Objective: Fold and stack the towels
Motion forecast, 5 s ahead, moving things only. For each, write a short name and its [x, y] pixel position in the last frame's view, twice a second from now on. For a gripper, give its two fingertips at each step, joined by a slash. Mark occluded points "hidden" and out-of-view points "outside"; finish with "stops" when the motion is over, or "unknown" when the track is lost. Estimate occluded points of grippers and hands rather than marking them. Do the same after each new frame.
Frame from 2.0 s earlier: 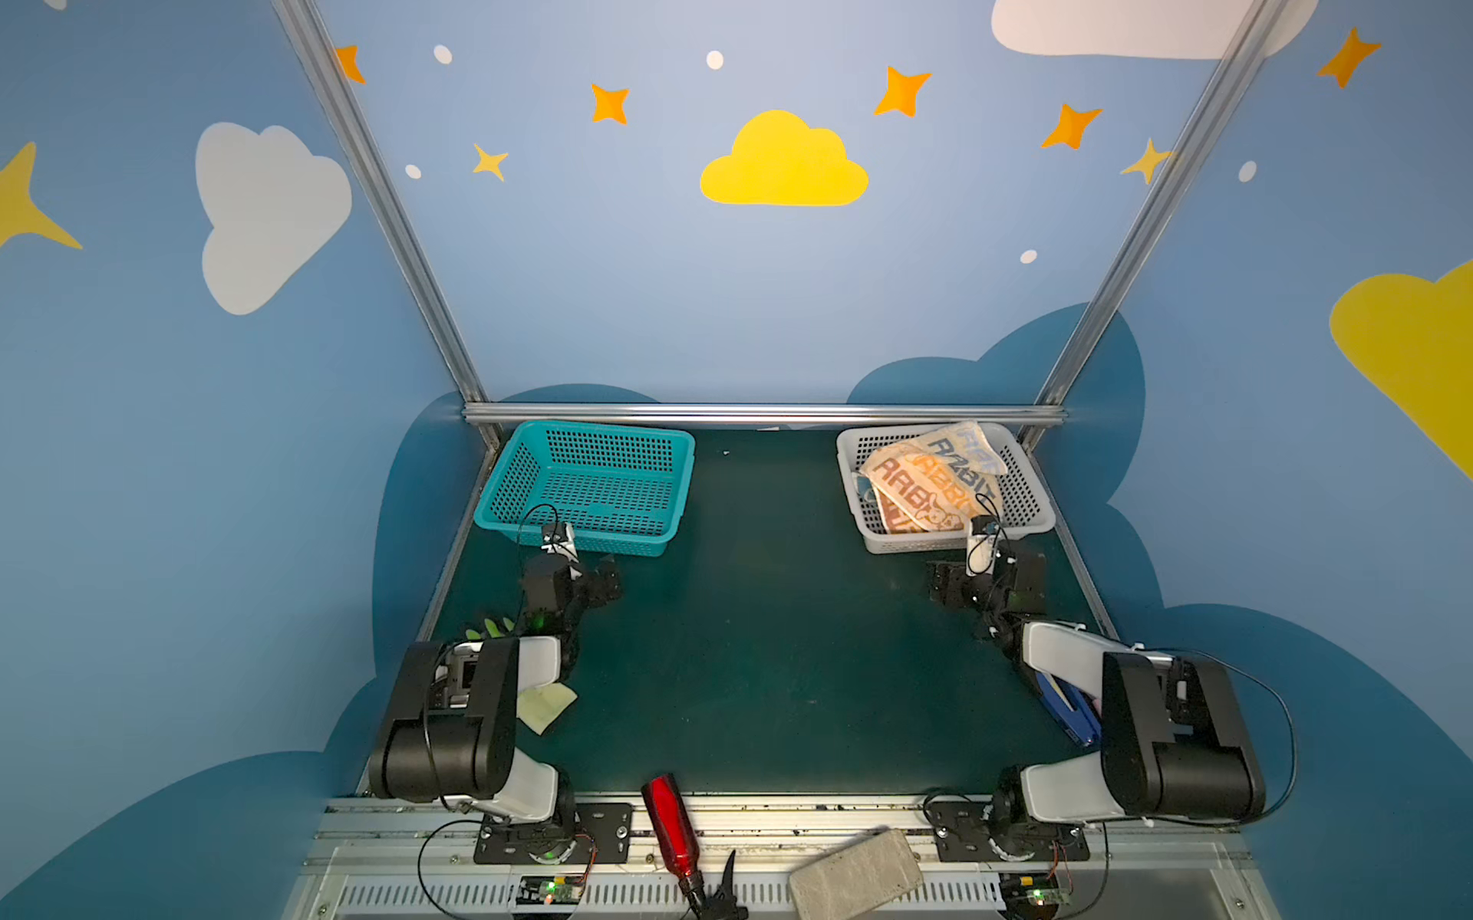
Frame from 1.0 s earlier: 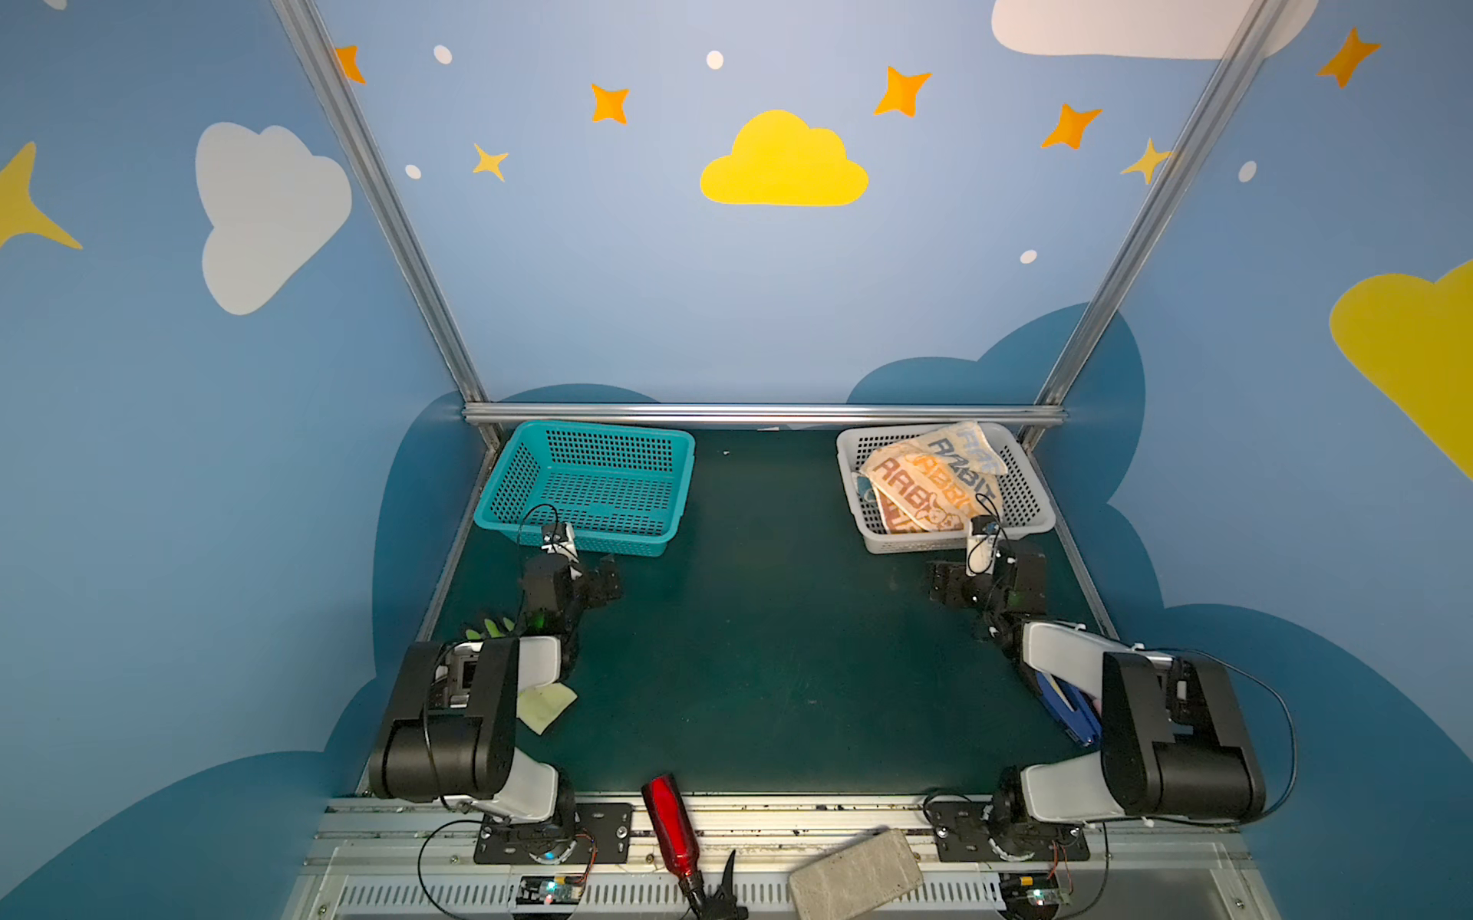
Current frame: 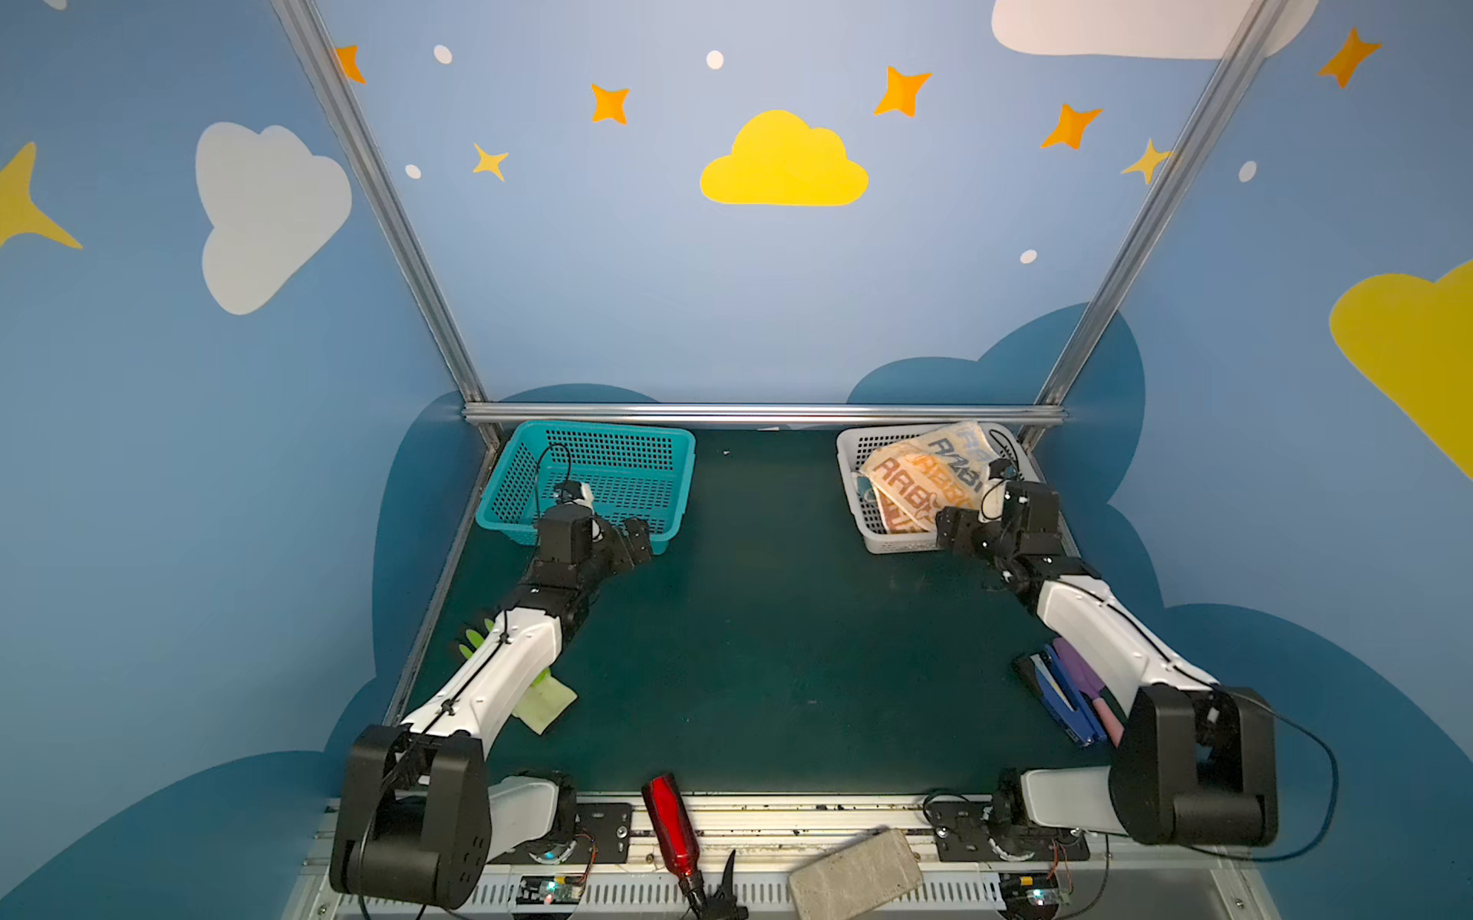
striped RABBIT towel: [932, 478] [932, 478] [932, 479] [929, 485] [880, 508] [831, 531] [786, 569] [786, 596] [804, 605] stops
robot's left gripper: [596, 536]/[648, 526] [675, 549]/[723, 553] [709, 551]/[755, 559] [722, 552]/[768, 563] [717, 545]/[764, 556] [702, 540]/[752, 552] [660, 538]/[716, 550] [667, 551]/[721, 564] [696, 557]/[745, 575] [694, 551]/[744, 569] [661, 548]/[716, 563]
robot's right gripper: [938, 516]/[984, 521] [906, 483]/[946, 487] [903, 486]/[918, 488] [916, 488]/[916, 488] [921, 430]/[922, 430] [852, 477]/[852, 476] [780, 533]/[780, 533] [835, 554]/[835, 554] [850, 569]/[877, 562] [823, 615]/[836, 591] [768, 605]/[779, 581]

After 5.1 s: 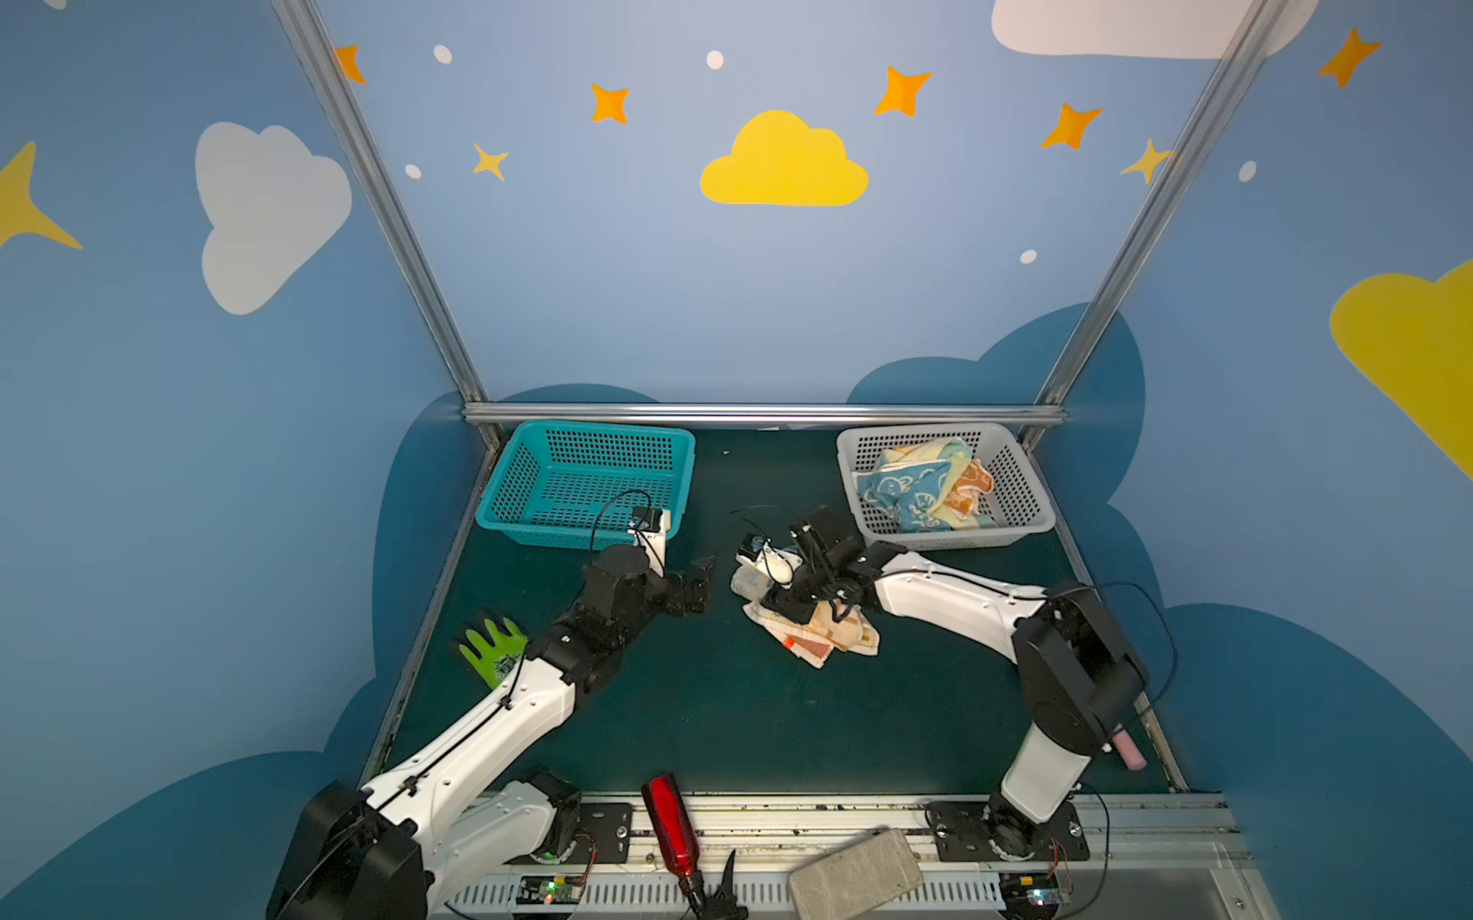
robot's left gripper: [660, 548]/[715, 563] [654, 553]/[709, 568] [643, 547]/[700, 561] [660, 562]/[712, 586] [720, 591]/[746, 640] [741, 584]/[748, 628] [756, 596]/[757, 620] [760, 608]/[760, 608] [767, 574]/[767, 575] [765, 556]/[765, 556] [772, 563]/[772, 564]
robot's right gripper: [762, 605]/[773, 582] [760, 605]/[760, 604] [746, 619]/[746, 618] [772, 557]/[772, 556] [793, 536]/[795, 533] [791, 532]/[794, 529] [791, 530]/[794, 527] [801, 538]/[804, 534] [840, 566]/[846, 552] [814, 597]/[822, 586] [819, 672]/[829, 662]

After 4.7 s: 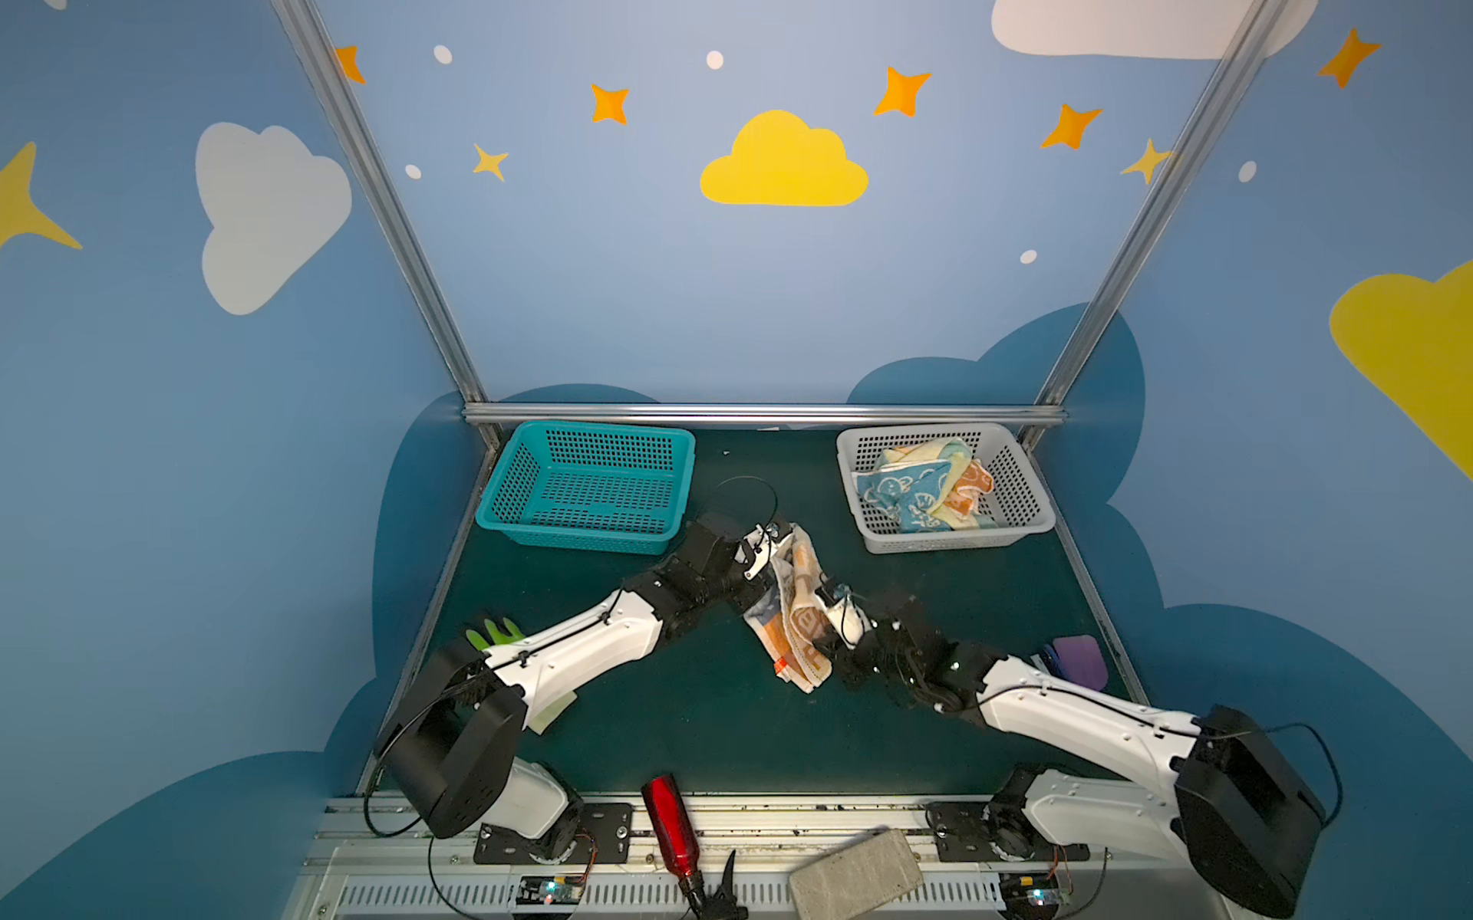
striped RABBIT towel: [792, 607] [800, 605] [808, 603] [812, 600] [813, 600] [813, 600] [810, 596] [799, 577] [795, 586] [806, 609] [795, 612]
robot's left gripper: [768, 558]/[768, 558] [774, 562]/[774, 562] [778, 548]/[778, 548] [775, 557]/[775, 557] [777, 540]/[777, 540] [774, 544]/[775, 544] [772, 530]/[772, 530] [763, 459]/[764, 459] [739, 482]/[739, 482] [735, 502]/[735, 503] [735, 486]/[735, 486]
robot's right gripper: [815, 641]/[824, 632] [811, 664]/[821, 655] [804, 672]/[817, 660] [797, 665]/[812, 653] [794, 668]/[809, 655] [809, 653]/[810, 653] [836, 592]/[837, 592] [856, 499]/[857, 499] [868, 513]/[868, 512] [899, 529]/[899, 529] [869, 502]/[869, 501]

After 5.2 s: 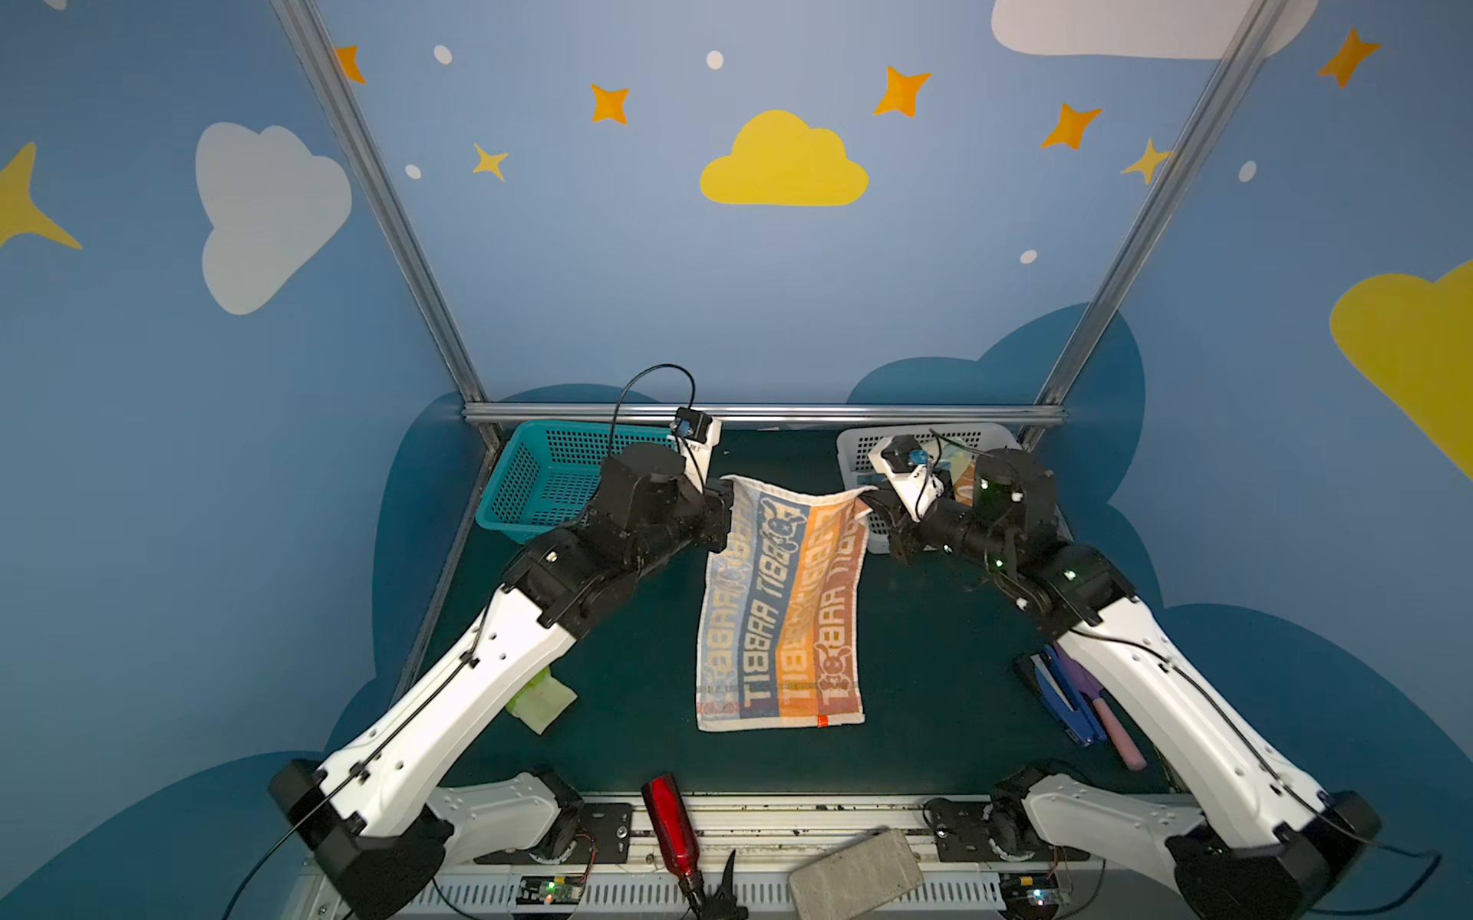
striped RABBIT towel: [782, 605] [782, 603] [782, 603] [780, 613] [778, 623] [779, 636] [780, 645] stops
robot's left gripper: [729, 482]/[730, 482] [718, 491]/[719, 491] [709, 481]/[710, 482] [706, 476]/[706, 476] [710, 527]/[710, 527] [721, 586]/[721, 586] [723, 614]/[723, 614] [719, 645]/[719, 645] [715, 661]/[717, 662] [683, 655]/[711, 660] [669, 607]/[707, 613]
robot's right gripper: [859, 491]/[859, 491] [841, 495]/[841, 495] [834, 497]/[834, 497] [832, 496]/[832, 496] [834, 547]/[834, 547] [847, 599]/[847, 599] [853, 638]/[853, 638] [849, 664]/[849, 664] [848, 694]/[848, 694] [840, 723]/[841, 711] [835, 668]/[842, 647]

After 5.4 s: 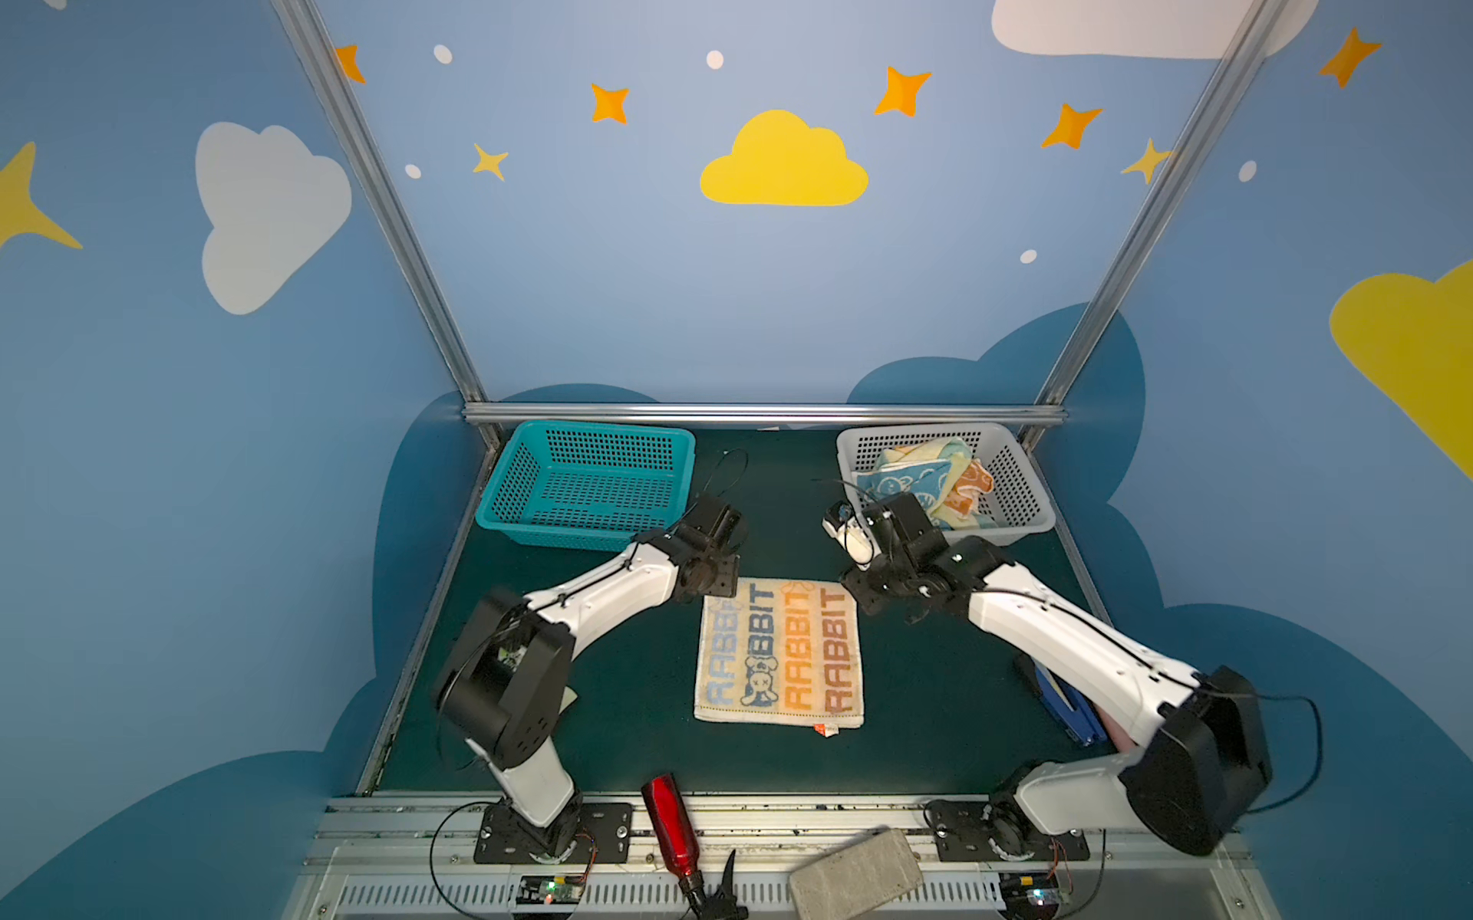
striped RABBIT towel: [778, 653] [778, 653] [778, 651] [774, 645] [773, 644] [773, 644] [774, 645] [780, 645] [779, 627] [779, 617] [782, 635]
robot's left gripper: [695, 569]/[731, 577] [695, 571]/[727, 578] [698, 574]/[725, 579] [710, 576]/[714, 577] [714, 577]/[714, 577] [714, 577]/[714, 577] [714, 577]/[714, 577] [713, 574]/[714, 574] [705, 555]/[705, 555] [712, 567]/[712, 567] [719, 585]/[719, 585]
robot's right gripper: [842, 583]/[861, 566] [840, 575]/[854, 567] [846, 579]/[859, 572] [843, 584]/[856, 575] [824, 562]/[835, 550] [828, 586]/[836, 573] [829, 583]/[829, 583] [830, 567]/[831, 567] [833, 546]/[833, 546] [844, 547]/[844, 547] [857, 587]/[857, 586]

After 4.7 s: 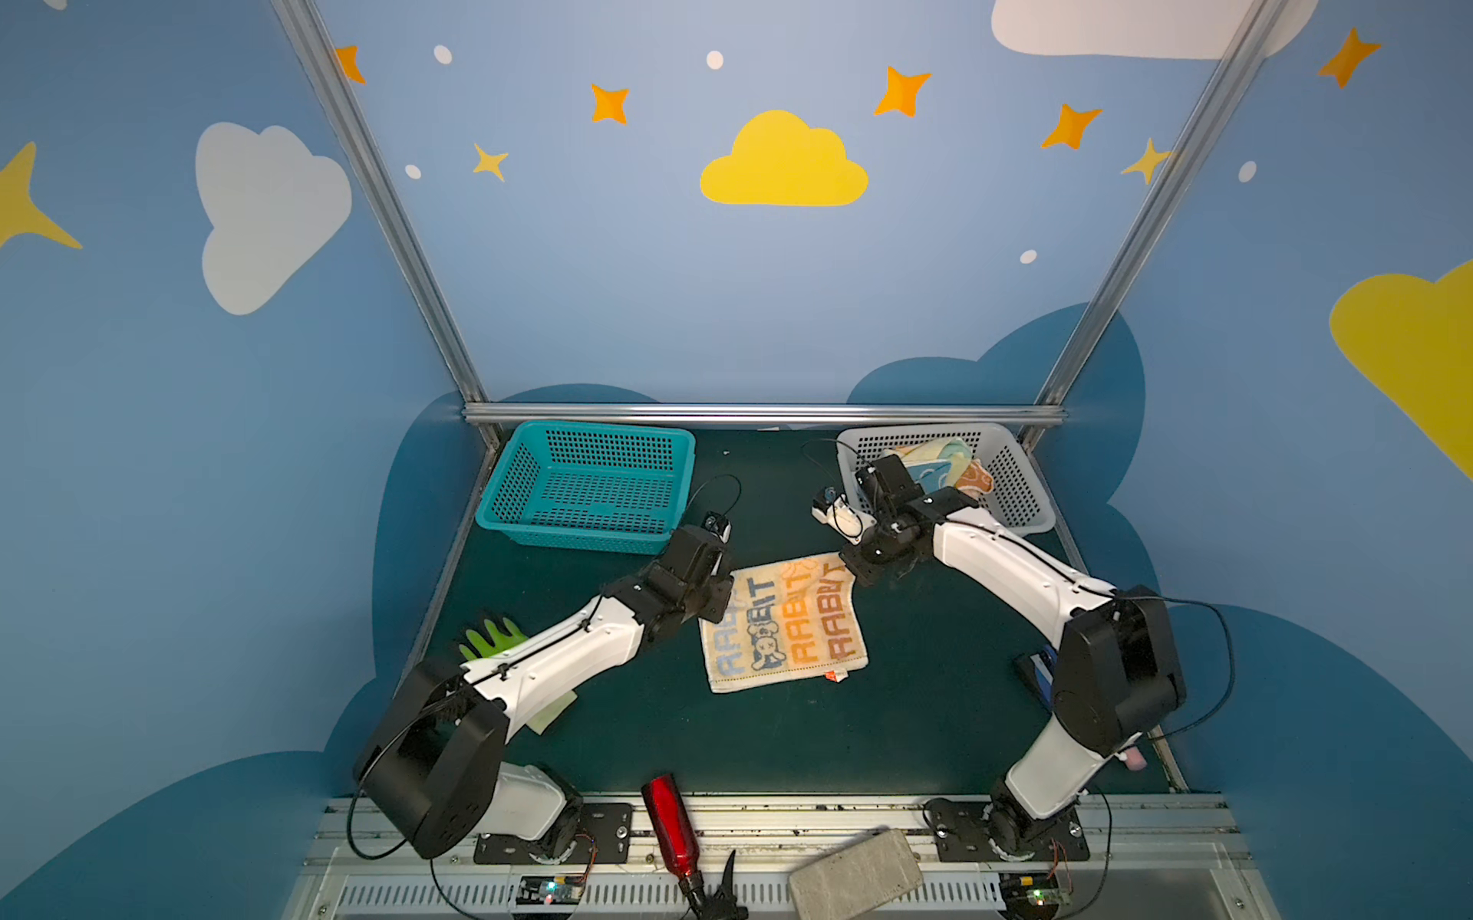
striped RABBIT towel: [780, 621] [782, 642] [785, 649] [785, 651] [786, 652] [787, 653] [786, 653] [784, 651] [783, 647] [775, 623] [759, 580]
robot's left gripper: [716, 577]/[716, 577] [723, 601]/[723, 602] [722, 640]/[722, 640] [709, 659]/[729, 668] [703, 658]/[735, 672] [677, 657]/[732, 663] [691, 671]/[742, 671] [714, 658]/[746, 655] [738, 654]/[739, 654] [731, 612]/[732, 612] [714, 529]/[715, 529]
robot's right gripper: [849, 560]/[849, 559] [860, 598]/[860, 597] [859, 638]/[859, 637] [855, 658]/[860, 653] [860, 653]/[871, 644] [807, 634]/[814, 630] [799, 652]/[802, 651] [796, 651]/[796, 651] [794, 650]/[794, 649] [794, 594]/[840, 578] [809, 610]/[854, 593]

